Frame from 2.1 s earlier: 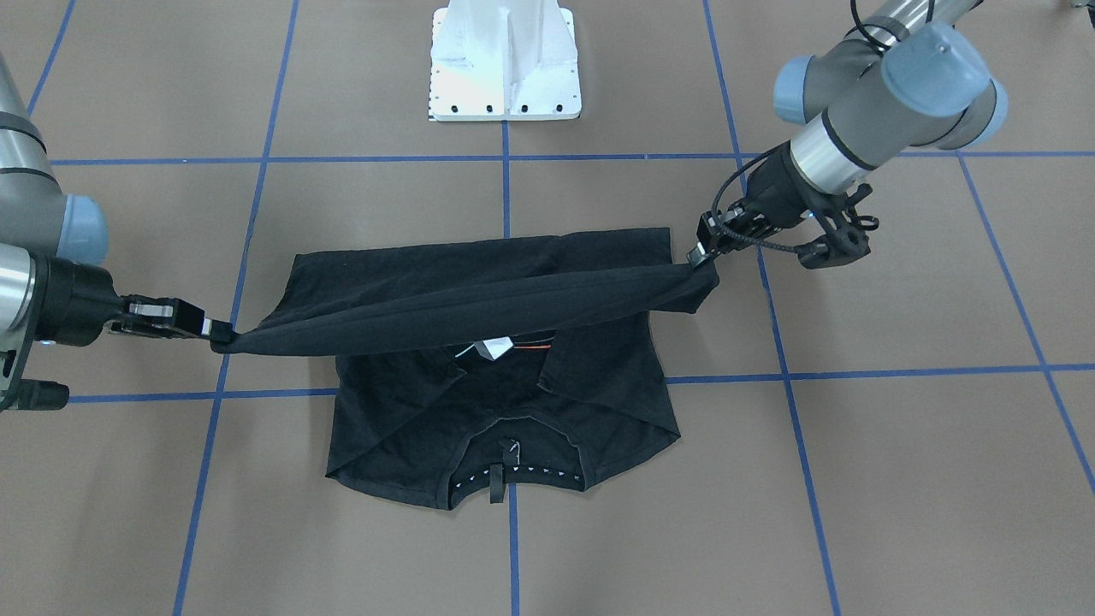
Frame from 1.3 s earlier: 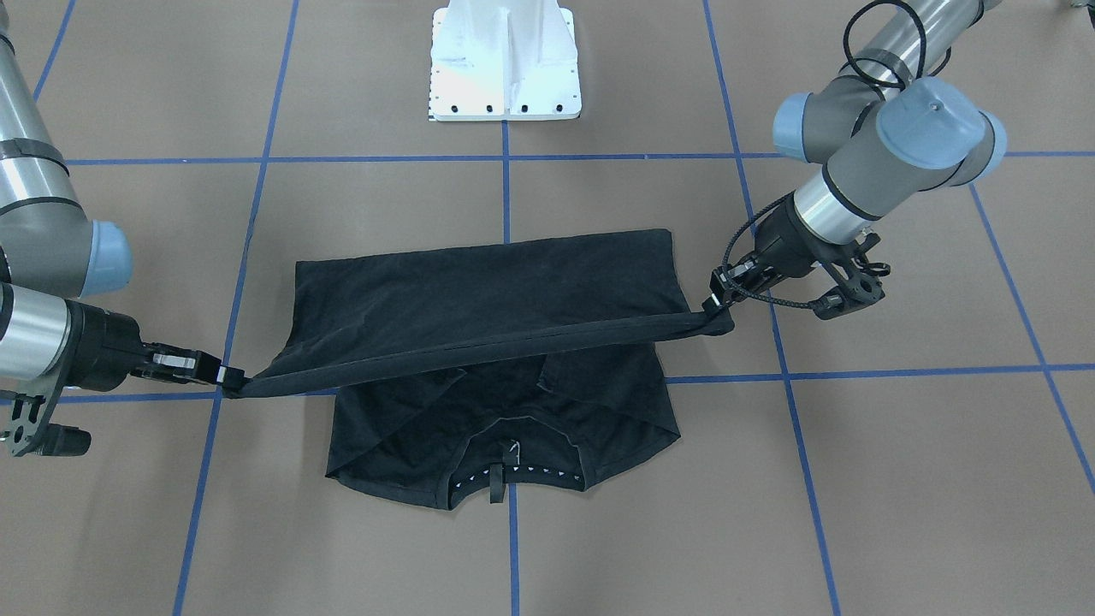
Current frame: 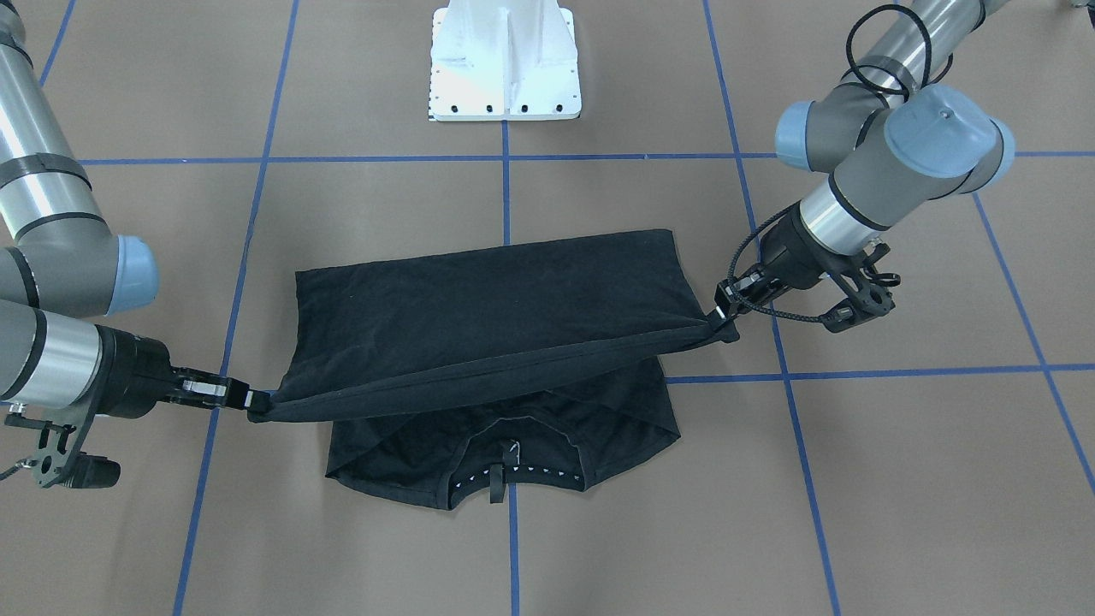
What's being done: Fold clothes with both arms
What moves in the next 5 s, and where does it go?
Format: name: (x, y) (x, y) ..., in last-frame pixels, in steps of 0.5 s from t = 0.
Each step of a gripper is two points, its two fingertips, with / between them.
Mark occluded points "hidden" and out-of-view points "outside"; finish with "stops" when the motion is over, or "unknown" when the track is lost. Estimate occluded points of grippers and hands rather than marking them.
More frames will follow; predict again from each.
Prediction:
robot's left gripper: (714, 324)/(713, 325) (706, 326)/(705, 326) (708, 333)/(707, 333) (721, 347)/(720, 347) (725, 359)/(723, 359) (732, 366)/(731, 366) (734, 367)/(733, 368) (729, 366)/(728, 366) (734, 364)/(719, 370) (763, 358)/(718, 376) (763, 355)/(717, 373)
robot's right gripper: (266, 402)/(265, 402) (282, 405)/(280, 404) (286, 413)/(284, 413) (287, 421)/(285, 421) (276, 432)/(274, 431) (265, 440)/(264, 440) (264, 441)/(262, 441) (281, 439)/(280, 439) (294, 439)/(282, 435) (291, 443)/(242, 429) (312, 386)/(261, 378)

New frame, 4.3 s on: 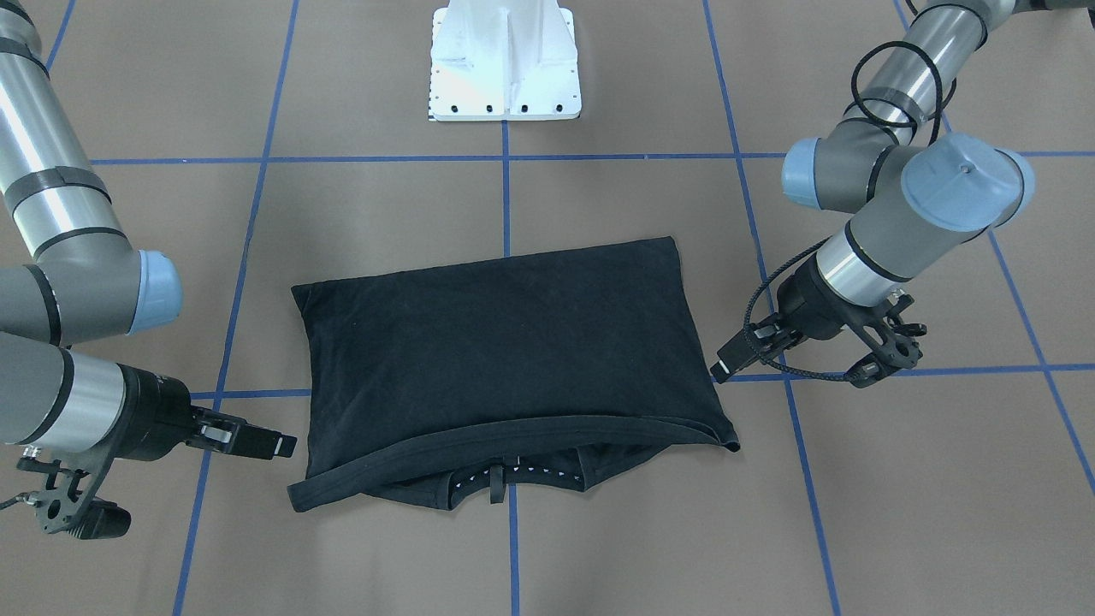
black T-shirt: (501, 370) (501, 370) (501, 370) (501, 370) (501, 370) (500, 366) (497, 350) (496, 329) (503, 295) (508, 270) (508, 270)
robot's left gripper: (754, 362)/(718, 376) (763, 357)/(717, 375) (759, 344)/(713, 361) (755, 338)/(708, 354) (754, 336)/(706, 351) (753, 331)/(705, 346) (753, 328)/(705, 343) (754, 326)/(705, 341) (754, 319)/(705, 334) (751, 317)/(702, 332) (744, 314)/(695, 327)
robot's right gripper: (291, 445)/(253, 434) (302, 406)/(251, 395) (328, 347)/(279, 341) (324, 311)/(276, 306) (338, 300)/(290, 297) (334, 300)/(301, 298) (317, 281)/(315, 281) (347, 194)/(345, 194) (409, 108)/(407, 109) (445, 72)/(436, 75) (448, 90)/(404, 103)

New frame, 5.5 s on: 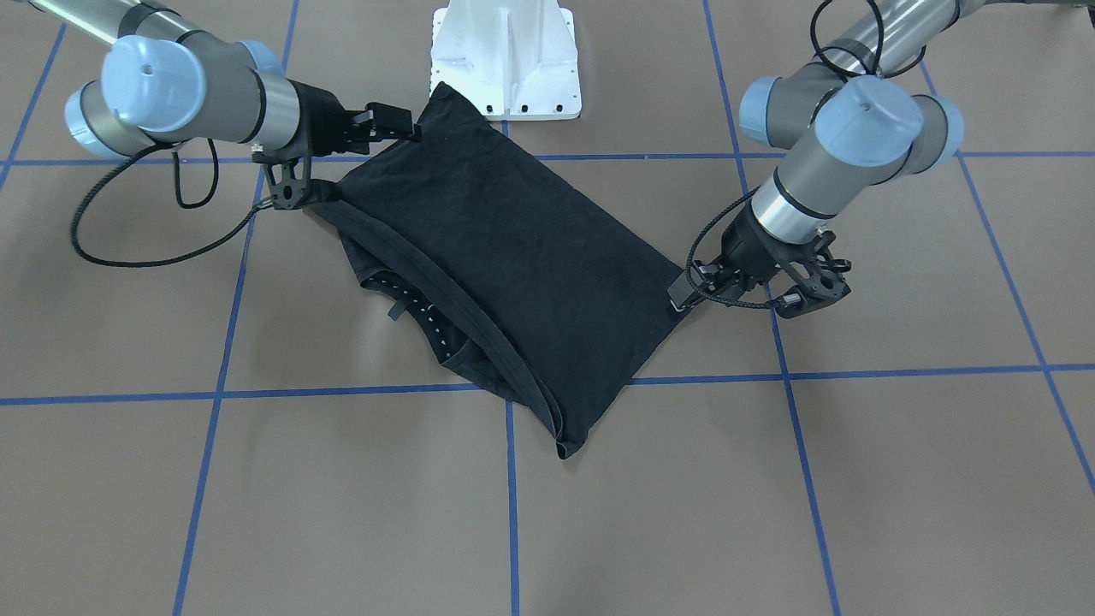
black T-shirt: (508, 270) (508, 270) (508, 270) (508, 270) (508, 270) (508, 270) (507, 270) (506, 270) (513, 290) (520, 311) (522, 328)
robot's left gripper: (722, 304)/(673, 317) (724, 297)/(677, 312) (711, 290)/(665, 305) (709, 289)/(664, 304) (699, 292)/(670, 302) (700, 290)/(673, 298) (684, 288)/(678, 290) (682, 281)/(681, 281) (693, 317)/(693, 317) (688, 385)/(687, 385) (683, 434)/(682, 434)
robot's right gripper: (418, 136)/(370, 148) (407, 154)/(358, 165) (406, 159)/(358, 170) (405, 162)/(357, 172) (405, 165)/(356, 175) (405, 165)/(356, 175) (404, 167)/(356, 177) (404, 168)/(356, 177) (402, 175)/(354, 184) (397, 180)/(349, 189) (395, 183)/(347, 192)

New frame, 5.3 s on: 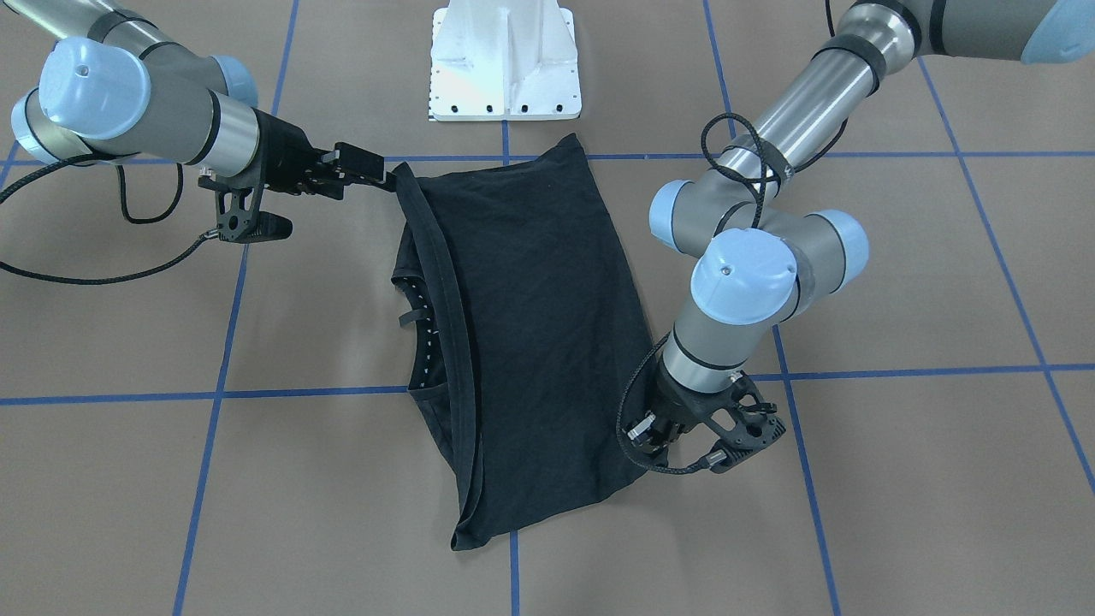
black T-shirt: (520, 337) (517, 345) (515, 352) (514, 356) (515, 362) (517, 368) stops
robot's left gripper: (655, 452)/(654, 452) (629, 470)/(628, 470) (603, 482)/(602, 483) (599, 496)/(598, 496) (605, 512)/(604, 512) (639, 521)/(603, 535) (688, 492)/(624, 511) (727, 426)/(668, 438) (748, 392)/(692, 402) (761, 368)/(707, 375) (766, 356)/(712, 362)
robot's right gripper: (394, 185)/(345, 193) (391, 186)/(343, 194) (388, 188)/(340, 196) (385, 190)/(337, 198) (383, 192)/(335, 199) (383, 195)/(335, 201) (395, 196)/(347, 205) (431, 202)/(381, 213) (453, 202)/(396, 213) (470, 183)/(411, 191) (475, 184)/(420, 192)

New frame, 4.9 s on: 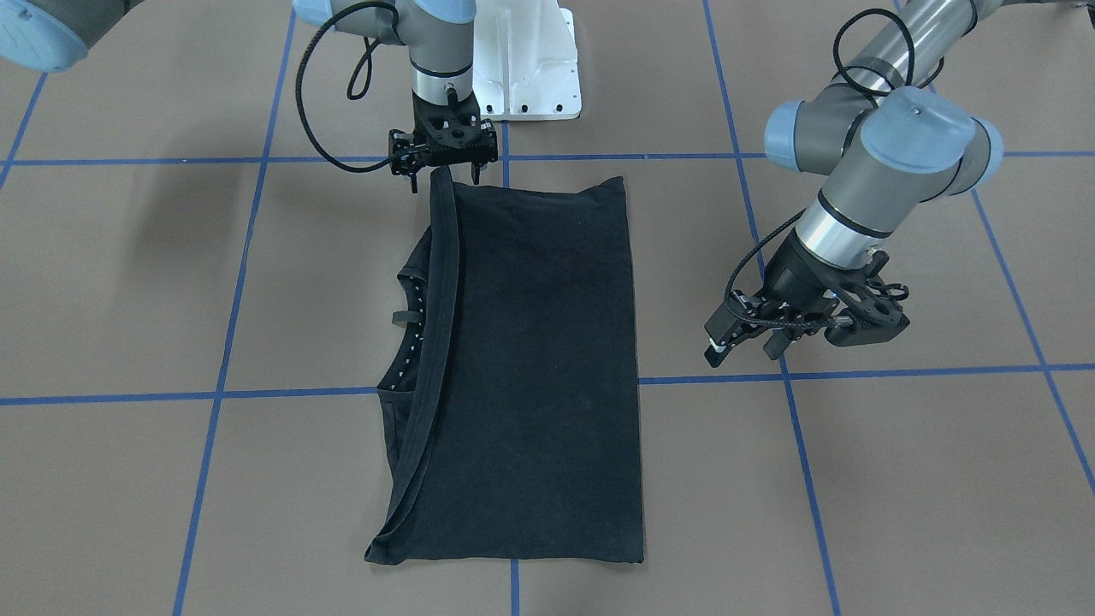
robot's left gripper: (766, 357)/(712, 363) (766, 355)/(711, 361) (761, 354)/(707, 359) (756, 351)/(701, 356) (752, 350)/(697, 355) (751, 350)/(697, 355) (750, 350)/(696, 354) stops
robot's right gripper: (472, 182)/(417, 190) (481, 191)/(428, 199) (473, 194)/(420, 201) (467, 196)/(414, 204) (459, 199)/(407, 207) (453, 200)/(401, 207) (441, 201)/(389, 207) (422, 206)/(369, 212) (389, 210)/(333, 217) (394, 210)/(336, 219) (430, 226)/(373, 237)

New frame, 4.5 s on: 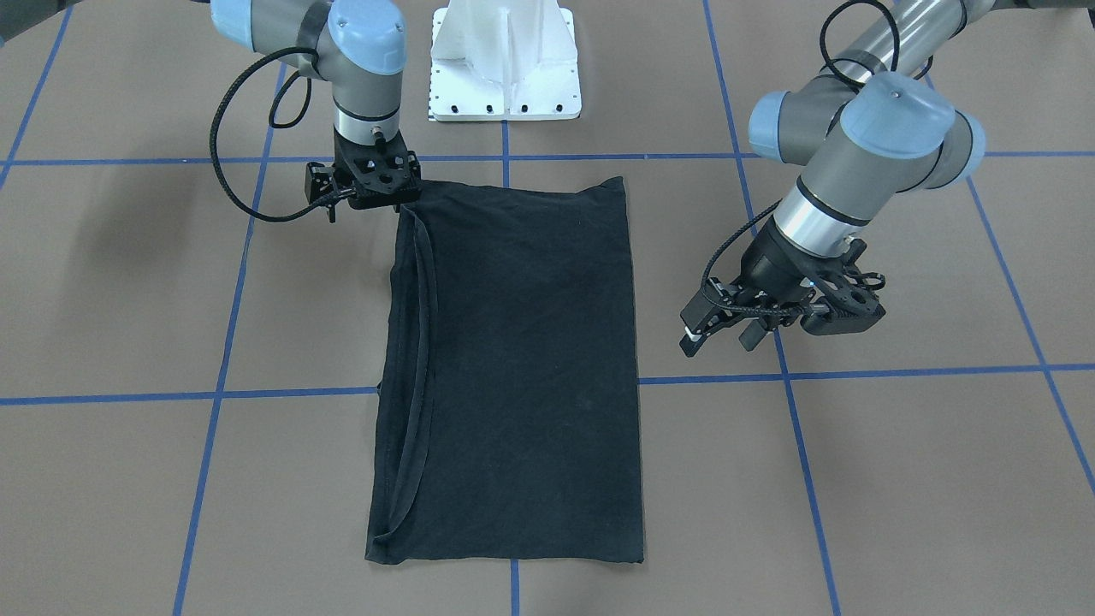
robot's left gripper: (742, 347)/(688, 352) (742, 347)/(687, 352) (741, 347)/(686, 352) (738, 347)/(684, 351) (737, 346)/(682, 351) (731, 344)/(676, 349) (726, 341)/(671, 345) stops
robot's right gripper: (394, 209)/(335, 219) (429, 226)/(373, 236) (432, 231)/(377, 242) (429, 235)/(374, 245) (419, 241)/(364, 252) (393, 250)/(336, 259) (375, 248)/(315, 258) (412, 259)/(351, 271) (434, 287)/(376, 300) (433, 291)/(374, 305) (423, 295)/(364, 308)

